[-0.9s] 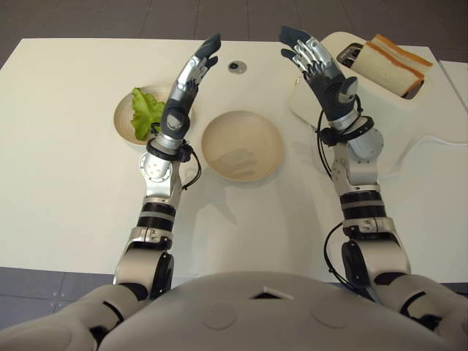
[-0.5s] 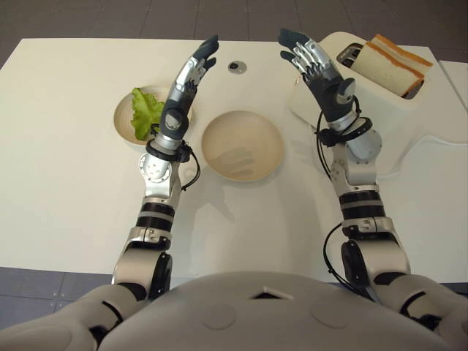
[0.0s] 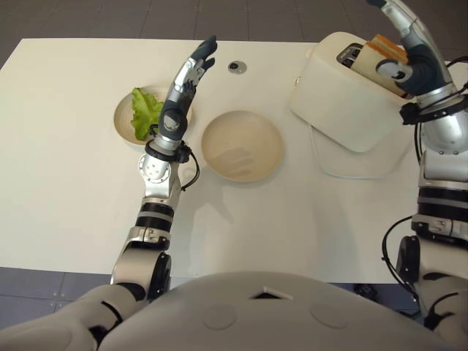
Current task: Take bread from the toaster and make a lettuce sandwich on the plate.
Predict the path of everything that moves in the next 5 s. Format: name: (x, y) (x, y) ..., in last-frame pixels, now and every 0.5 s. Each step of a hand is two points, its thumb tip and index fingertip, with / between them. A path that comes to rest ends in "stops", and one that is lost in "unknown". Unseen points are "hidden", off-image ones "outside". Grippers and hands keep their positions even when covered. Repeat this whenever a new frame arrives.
white bread slice: (382, 76) (382, 76) (369, 59) (355, 43) (342, 26) (250, 131) (239, 151) stops
white bread slice: (391, 67) (391, 67) (388, 69) (385, 71) (382, 72) (382, 72) (382, 72) (382, 72) (385, 69) (376, 64) (285, 116)
green lettuce leaf: (151, 114) (151, 114) (151, 114) (151, 114) (151, 114) (145, 111) (185, 109) (240, 136) (246, 152) stops
cream plate: (153, 116) (153, 116) (153, 116) (153, 116) (153, 116) (141, 114) stops
left robot hand: (170, 121)/(214, 37) (171, 123)/(215, 42) (166, 123)/(188, 58) (161, 122)/(160, 75) (156, 122)/(133, 91) (152, 122)/(147, 85) (189, 119)/(190, 96) (241, 153)/(246, 135) (250, 173)/(261, 137) (216, 156)/(238, 94) (107, 137)/(160, 53)
right robot hand: (379, 69)/(370, 0) (437, 62)/(442, 48) (421, 44)/(434, 34) (405, 26)/(425, 20) (390, 7)/(417, 6) (267, 118)/(270, 102) (291, 107)/(277, 77) (369, 58)/(352, 5) (413, 53)/(436, 17) (390, 60)/(407, 40) (294, 107)/(300, 88)

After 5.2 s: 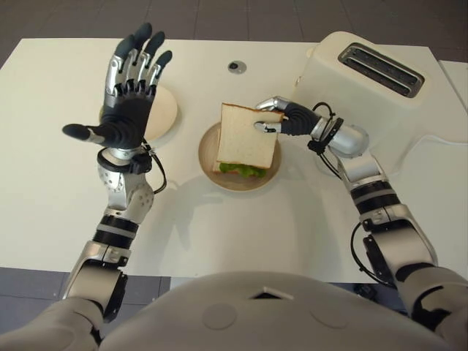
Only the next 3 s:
white bread slice: (238, 151) (238, 153) (237, 153) (237, 153) (237, 153) (230, 109) (231, 108)
white bread slice: (249, 136) (241, 142) (240, 143) (240, 143) (240, 143) (230, 99) (230, 97)
green lettuce leaf: (244, 153) (244, 156) (244, 156) (244, 156) (244, 156) (237, 109) (238, 108)
tan plate: (240, 155) (239, 155) (238, 155) (238, 154) (238, 154) (230, 108) (230, 106)
left robot hand: (64, 130)/(129, 37) (198, 168)/(223, 121) (230, 172)/(243, 141) (235, 168)/(245, 146) (219, 230)/(226, 224) (222, 151)/(217, 137) (118, 105)/(164, 31)
right robot hand: (255, 126)/(257, 108) (248, 129)/(252, 116) (255, 116)/(254, 113) (265, 99)/(258, 107) (283, 235)/(273, 231) (252, 143)/(249, 134) (365, 67)/(298, 10)

